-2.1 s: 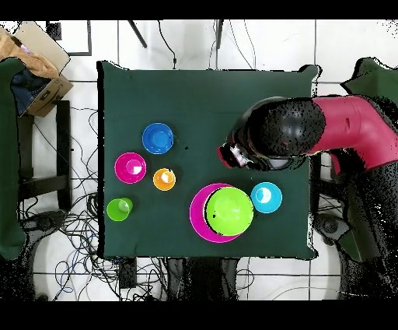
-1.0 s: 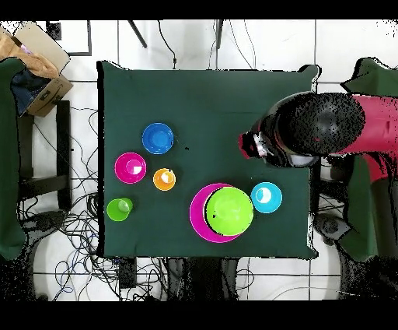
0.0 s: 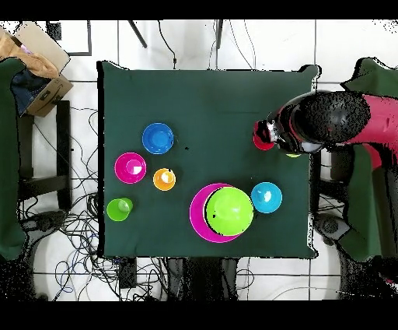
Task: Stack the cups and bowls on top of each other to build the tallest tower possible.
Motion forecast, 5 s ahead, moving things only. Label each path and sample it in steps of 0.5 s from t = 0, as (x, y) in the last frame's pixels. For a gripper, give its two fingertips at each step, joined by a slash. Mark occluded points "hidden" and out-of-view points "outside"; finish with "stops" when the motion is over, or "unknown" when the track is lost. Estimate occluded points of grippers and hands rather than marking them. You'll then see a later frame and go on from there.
robot gripper: (254, 133)/(273, 130) (255, 133)/(273, 127) (266, 128)/(284, 122) (277, 121)/(295, 118) (277, 121)/(295, 116) (272, 122)/(290, 117) (269, 125)/(287, 119) (276, 118)/(294, 115) (279, 108)/(298, 105) (292, 131)/(307, 118) (311, 146)/(322, 132)

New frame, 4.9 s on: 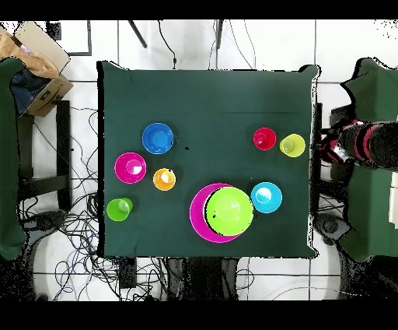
robot gripper: (313, 146)/(324, 131) (297, 149)/(308, 136) (280, 152)/(292, 136) (275, 153)/(287, 136) (276, 151)/(287, 134) (272, 148)/(283, 132) (271, 147)/(282, 130) (276, 141)/(288, 125) (282, 136)/(295, 120) (285, 133)/(299, 117) (284, 133)/(298, 117)

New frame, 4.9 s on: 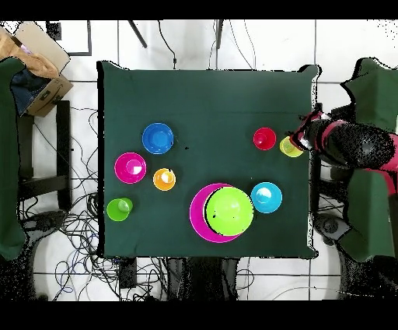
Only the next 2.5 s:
robot gripper: (285, 133)/(299, 117) (279, 134)/(292, 118) (277, 136)/(289, 121) (275, 136)/(287, 121) (265, 137)/(275, 122) (256, 142)/(264, 127)

